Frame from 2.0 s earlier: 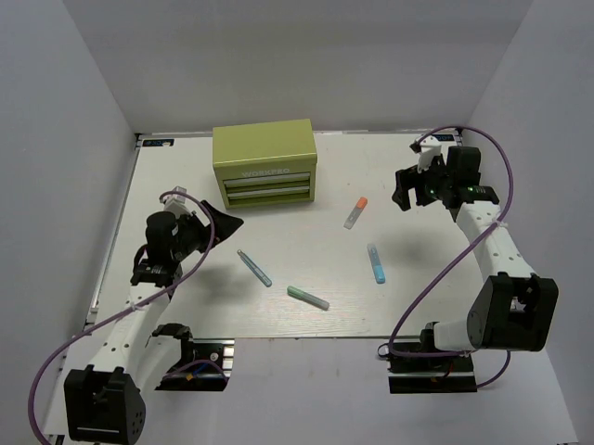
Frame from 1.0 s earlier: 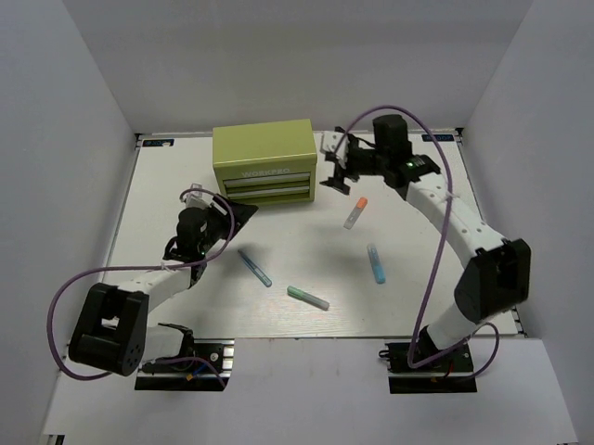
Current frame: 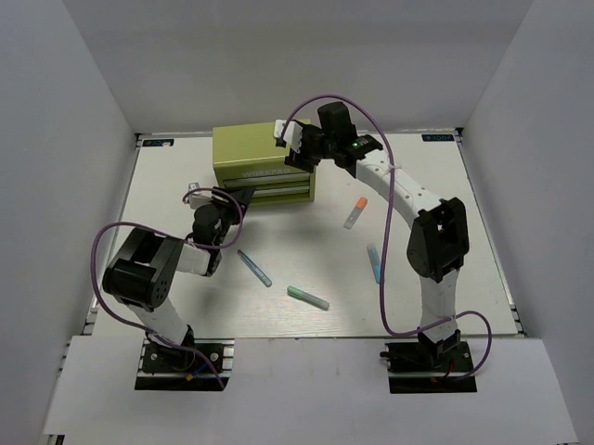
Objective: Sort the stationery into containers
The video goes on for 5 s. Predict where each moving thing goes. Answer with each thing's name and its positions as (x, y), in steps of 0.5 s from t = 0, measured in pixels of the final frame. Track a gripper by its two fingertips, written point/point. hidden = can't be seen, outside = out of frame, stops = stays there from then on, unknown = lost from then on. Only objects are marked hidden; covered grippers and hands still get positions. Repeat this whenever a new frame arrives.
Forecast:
robot's left gripper: (249, 197)/(253, 187) (250, 191)/(253, 182) (255, 187)/(257, 178) (259, 193)/(261, 185) (262, 194)/(265, 186) (263, 187)/(267, 179) (262, 183)/(265, 176) (261, 184)/(263, 177) (262, 182)/(264, 176) stops

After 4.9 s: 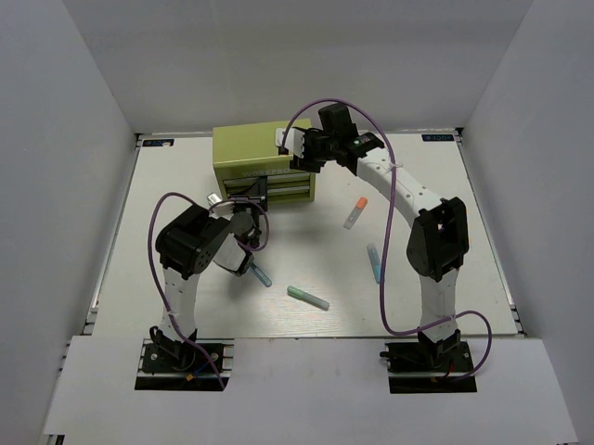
robot's left gripper: (263, 179)/(263, 177) (263, 180)/(263, 178) (259, 200)/(259, 200) (263, 207)/(264, 204) (271, 195)/(275, 188) (270, 189)/(274, 182) (267, 183)/(272, 176) (259, 184)/(262, 176) (261, 180)/(261, 175) stops

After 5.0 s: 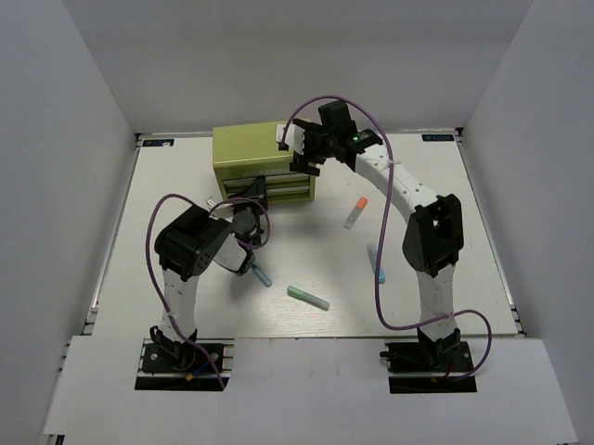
robot's left gripper: (261, 178)/(261, 176) (260, 182)/(260, 180) (253, 194)/(253, 194) (264, 199)/(265, 190) (270, 193)/(273, 184) (268, 190)/(271, 181) (265, 187)/(268, 179) (261, 186)/(263, 177) (258, 183)/(259, 176) (258, 178)/(258, 176) (258, 178)/(258, 176)

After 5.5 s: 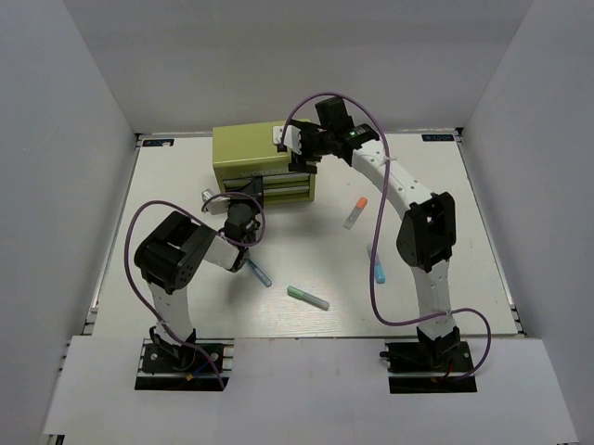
robot's left gripper: (258, 178)/(258, 176) (257, 179)/(257, 177) (257, 185)/(257, 183) (255, 193)/(255, 191) (253, 196)/(253, 184) (239, 199)/(237, 185) (235, 250)/(244, 234) (238, 257)/(254, 247) (243, 245)/(262, 238) (245, 235)/(267, 232) (243, 234)/(266, 233)
robot's right gripper: (292, 167)/(292, 140) (292, 166)/(292, 139) (292, 166)/(292, 139) (290, 166)/(291, 140) (290, 168)/(291, 140) (305, 178)/(307, 149) (343, 175)/(345, 172) (353, 205)/(370, 199) (348, 202)/(366, 202) (346, 209)/(365, 208) (349, 214)/(359, 213)

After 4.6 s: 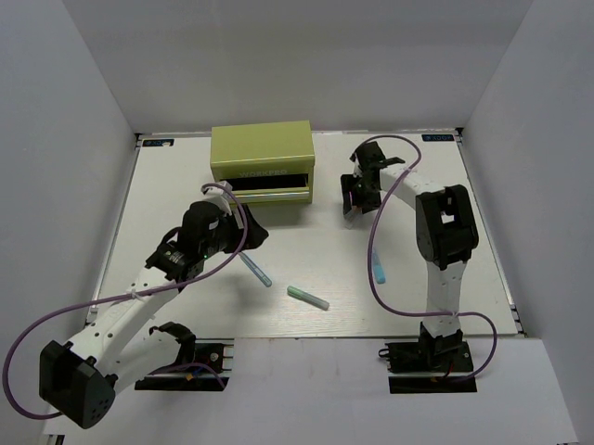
orange-capped highlighter: (355, 213) (353, 213) (351, 189) (310, 152) (279, 171) (272, 178) (269, 182) hidden hidden hidden hidden
robot's left gripper: (245, 235)/(267, 233) (244, 234)/(266, 233) (249, 229)/(270, 230) (248, 228)/(269, 228) (242, 228)/(263, 226) (241, 232)/(261, 230) (268, 243)/(272, 245) (300, 252)/(308, 264) (310, 293)/(315, 312) (304, 291)/(306, 298) (306, 265)/(309, 269)
robot's right gripper: (345, 213)/(363, 212) (349, 216)/(355, 215) (350, 189)/(354, 184) (305, 160)/(304, 151) (274, 181)/(273, 174) (276, 187)/(275, 171) (289, 169)/(289, 169) (349, 199)/(356, 188) (368, 194)/(381, 181) (365, 203)/(378, 189) (368, 213)/(377, 199)

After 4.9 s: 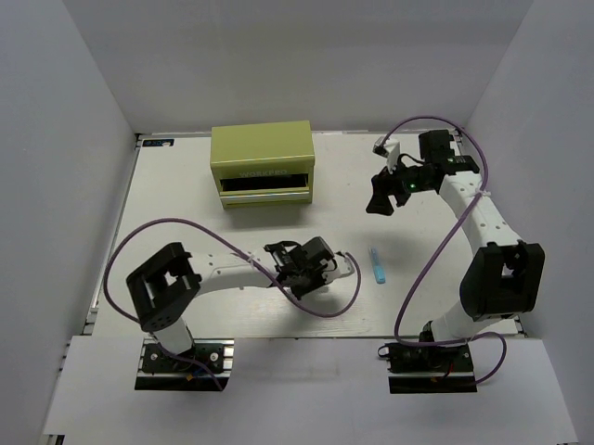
green highlighter: (307, 290) hidden hidden hidden hidden hidden (275, 188) stops
blue highlighter: (376, 263) (376, 263) (376, 263) (376, 263) (376, 263) (376, 263) (376, 263) (376, 263) (380, 265) (362, 234) (305, 190)
robot's left gripper: (306, 285)/(307, 289) (293, 189)/(296, 193) (279, 175)/(281, 179) (271, 168)/(273, 172) (267, 167)/(276, 186) (253, 148)/(273, 171) (226, 228)/(253, 226) (230, 260)/(252, 247) (230, 263)/(251, 248) (232, 267)/(251, 250) (232, 272)/(249, 255)
robot's right gripper: (366, 210)/(378, 195) (374, 218)/(374, 218) (376, 221)/(376, 219) (374, 227)/(378, 217) (373, 233)/(380, 219) (373, 241)/(388, 222) (374, 243)/(383, 235) (371, 261)/(385, 252) (373, 258)/(379, 254) (360, 224)/(362, 217) (296, 193)/(294, 185)

